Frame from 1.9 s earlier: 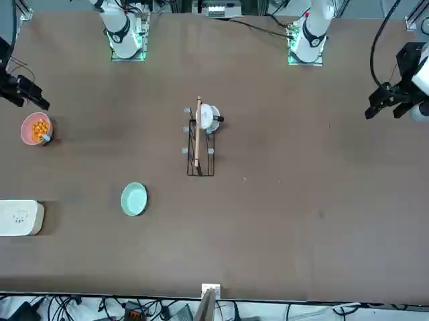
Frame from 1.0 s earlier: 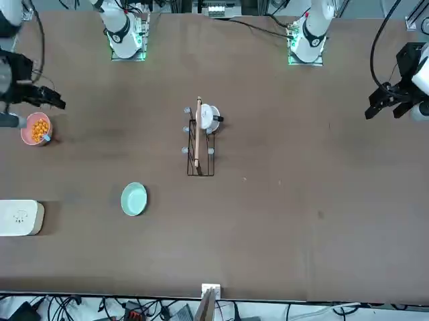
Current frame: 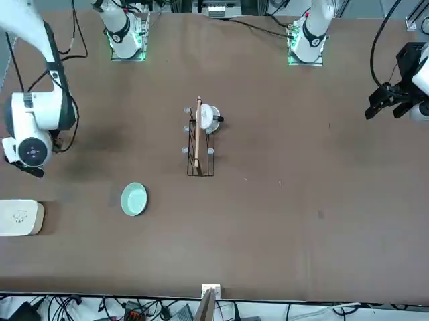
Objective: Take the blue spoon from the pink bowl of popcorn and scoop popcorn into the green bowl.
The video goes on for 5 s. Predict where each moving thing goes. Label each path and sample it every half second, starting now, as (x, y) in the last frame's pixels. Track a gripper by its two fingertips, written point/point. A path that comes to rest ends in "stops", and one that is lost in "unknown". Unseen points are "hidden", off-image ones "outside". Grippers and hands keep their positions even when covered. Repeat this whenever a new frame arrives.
blue spoon: hidden hidden hidden hidden hidden hidden hidden (40, 132) (38, 136) (50, 152) (75, 170)
orange popcorn piece: hidden hidden hidden hidden hidden hidden hidden (32, 127) (28, 133) (40, 151) (64, 170)
orange popcorn piece: hidden hidden hidden hidden hidden hidden hidden (33, 129) (30, 135) (42, 153) (67, 172)
orange popcorn piece: hidden hidden hidden hidden hidden hidden hidden (34, 127) (32, 133) (45, 151) (70, 170)
left gripper: (58, 143)/(38, 140) (54, 137)/(37, 138) (50, 134)/(40, 140) (48, 136)/(44, 140) (48, 136)/(44, 139) (48, 136)/(44, 139) (47, 134)/(44, 138) (43, 130)/(41, 134) (40, 134)/(38, 138) (53, 149)/(52, 153) (79, 166)/(79, 170)

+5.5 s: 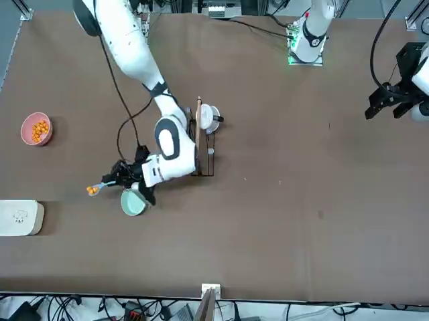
blue spoon: (99, 187) (117, 185) (135, 182) (140, 187) hidden hidden hidden hidden hidden hidden hidden
orange popcorn piece: (88, 189) (108, 186) (127, 183) (145, 158) hidden hidden (147, 159) stops
orange popcorn piece: (91, 191) (111, 189) (130, 187) (137, 192) hidden hidden (132, 204) stops
orange popcorn piece: (95, 189) (113, 187) (131, 184) (138, 190) hidden hidden (131, 195) stops
left gripper: (105, 182)/(106, 186) (121, 179)/(123, 183) (137, 176)/(139, 179) (140, 181)/(143, 183) (136, 185)/(139, 187) (115, 181)/(118, 183) (93, 177)/(97, 179) (68, 163)/(71, 165) (39, 139)/(41, 142) (40, 138)/(42, 140) (38, 140)/(44, 141)

